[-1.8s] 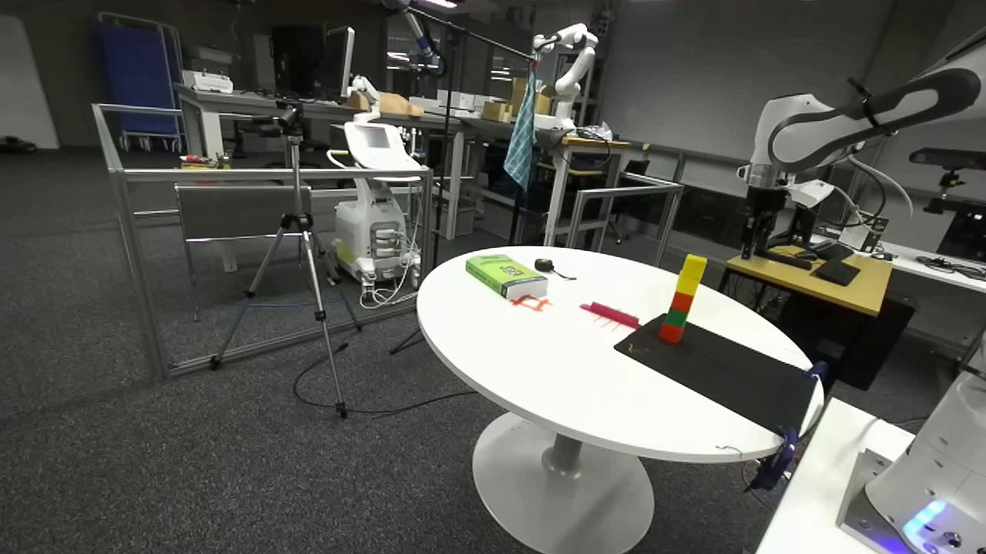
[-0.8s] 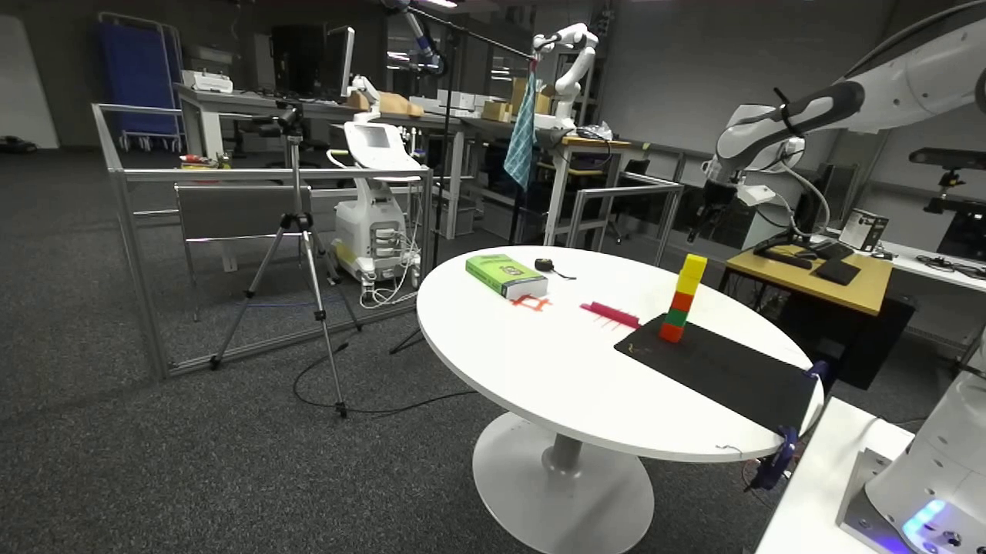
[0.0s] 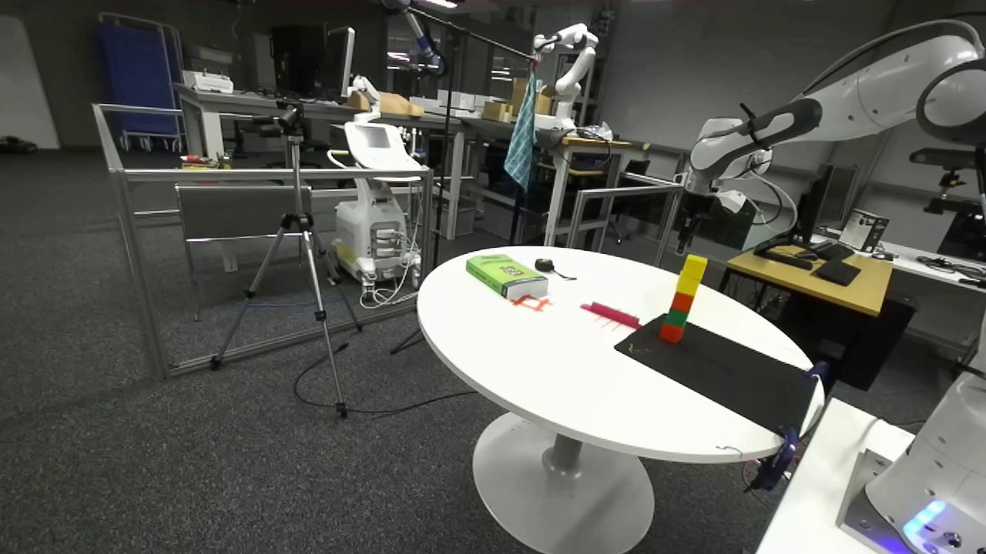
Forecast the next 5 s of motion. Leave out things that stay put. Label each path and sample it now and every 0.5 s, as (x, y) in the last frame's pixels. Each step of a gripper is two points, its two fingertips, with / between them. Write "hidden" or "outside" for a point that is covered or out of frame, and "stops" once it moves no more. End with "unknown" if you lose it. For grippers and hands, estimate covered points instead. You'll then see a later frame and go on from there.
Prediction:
yellow block: (693, 266) (693, 266) (693, 266) (693, 266) (693, 266) (693, 266) (693, 266) (695, 266) (707, 263) (723, 259) (736, 267)
gripper: (686, 246)/(680, 255) (695, 249)/(695, 259) (702, 254)/(704, 264) (704, 252)/(705, 263) (701, 248)/(698, 260) (703, 250)/(697, 261) (702, 254)/(694, 265) (696, 261)/(691, 268) (697, 257)/(692, 263) (722, 252)/(714, 258) (747, 266)/(741, 275)

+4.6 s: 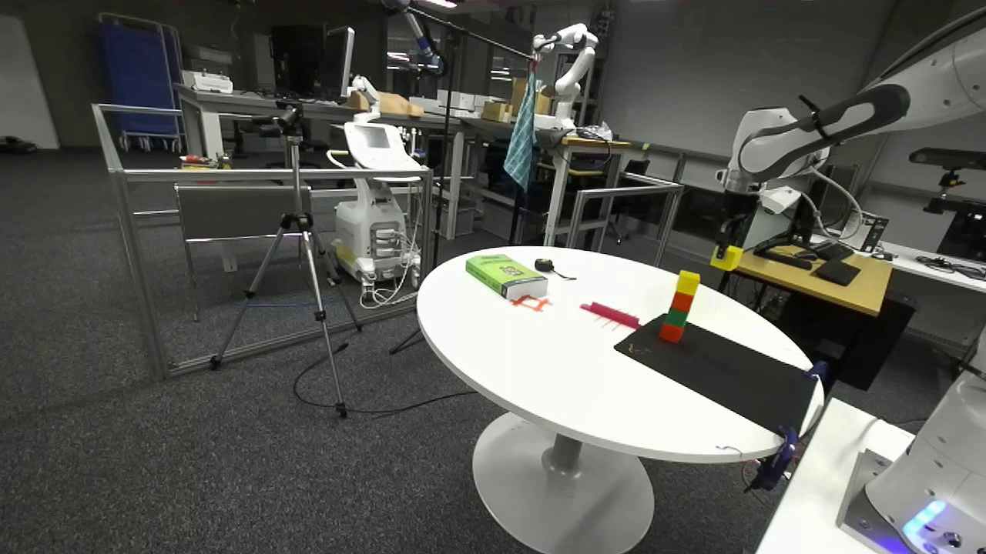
yellow block: (726, 259) (739, 269) (747, 283) (747, 309) (747, 339) (743, 348) (730, 352) (717, 359) (708, 363) (698, 364) (692, 366)
gripper: (728, 253)/(721, 259) (748, 268)/(742, 277) (747, 269)/(742, 278) (745, 304)/(741, 314) (744, 333)/(741, 344) (747, 340)/(744, 352) (724, 341)/(719, 352) (716, 353)/(712, 363) (707, 353)/(702, 364) (695, 356)/(690, 366) (692, 355)/(686, 369)

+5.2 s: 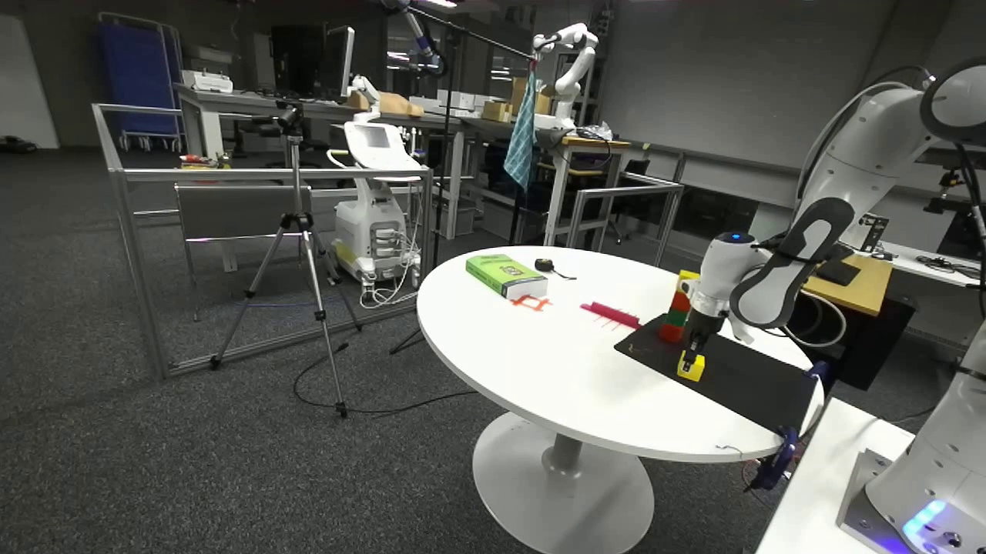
gripper: (693, 352)/(685, 370) (700, 333)/(692, 352) (719, 279)/(708, 298) (730, 246)/(719, 263) (723, 245)/(719, 262) (706, 266)/(701, 278) (697, 265)/(692, 275) (688, 265)/(688, 276) (686, 266)/(689, 279) (686, 270)/(689, 283) (686, 277)/(688, 285)

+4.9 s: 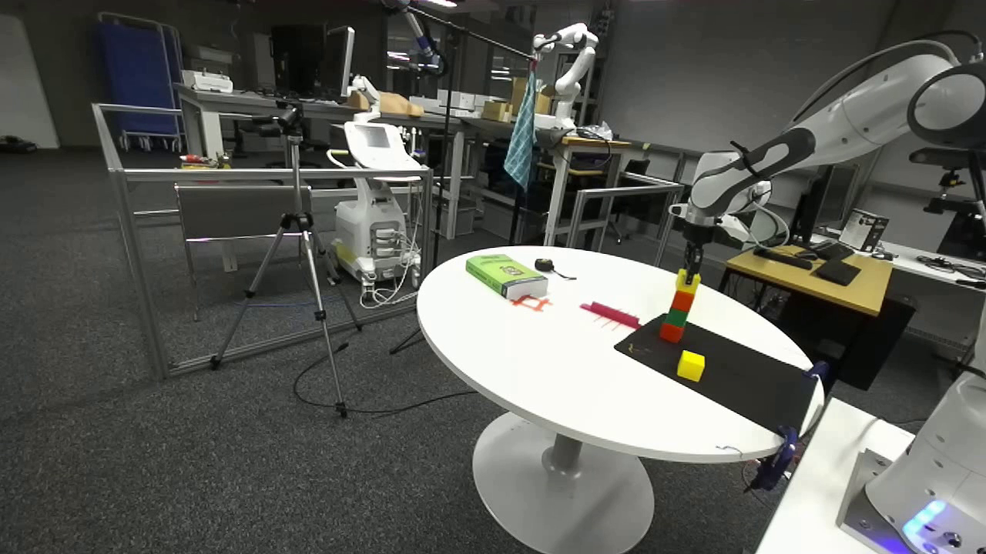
yellow block: (687, 282) (700, 287) (722, 304) (719, 319) (710, 327) (709, 334) (709, 340) stops
gripper: (686, 277)/(688, 285) (698, 283)/(699, 291) (723, 298)/(723, 307) (714, 311)/(715, 322) (708, 320)/(709, 332) (707, 328)/(707, 340) (707, 332)/(707, 344) stops

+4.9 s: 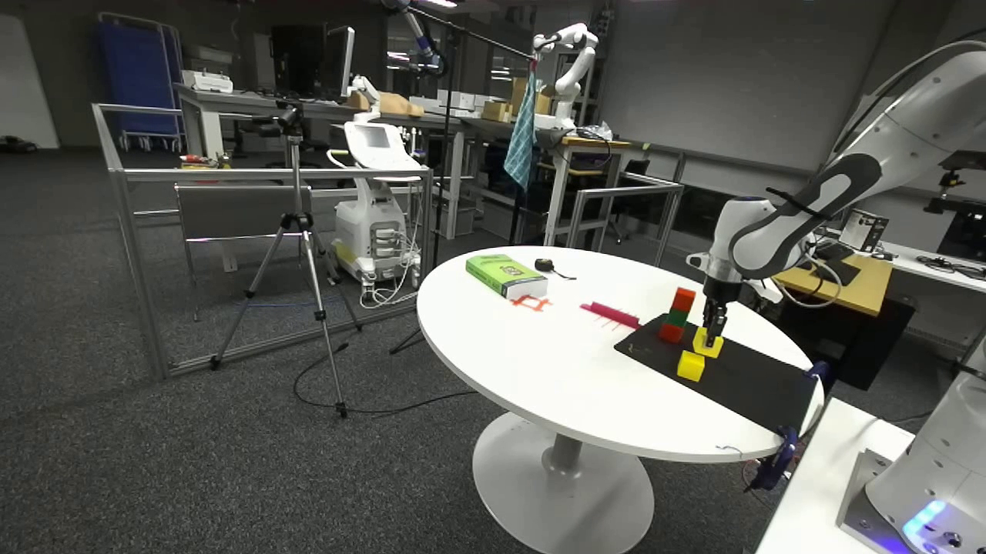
gripper: (704, 336)/(707, 346) (702, 337)/(704, 347) (702, 340)/(702, 350) (701, 344)/(701, 355) (698, 341)/(698, 352) (697, 341)/(697, 352) (697, 342)/(696, 353) (697, 336)/(694, 353) (699, 311)/(695, 327) (711, 264)/(703, 278) (709, 263)/(699, 275)

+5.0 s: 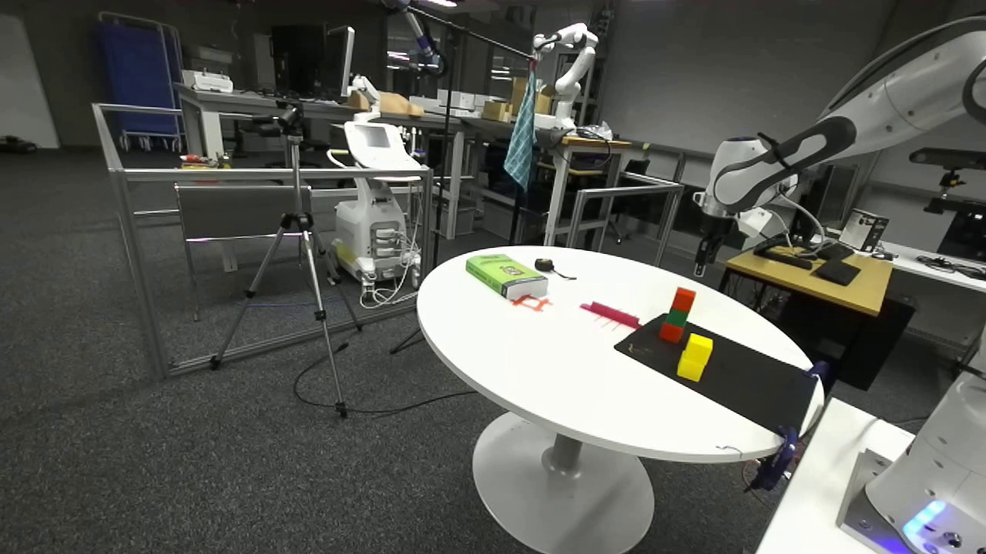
red block: (683, 300) (683, 300) (683, 300) (683, 300) (684, 299) (703, 289) (733, 292) (753, 303) (746, 311) (737, 321) (738, 328)
gripper: (709, 263)/(699, 275) (696, 278)/(691, 290) (686, 283)/(685, 296) (683, 288)/(682, 302) (682, 296)/(681, 305) (695, 285)/(693, 293) (740, 283)/(736, 291) (750, 302)/(746, 309) (745, 308)/(742, 315) (736, 319)/(732, 325) (738, 326)/(734, 332)

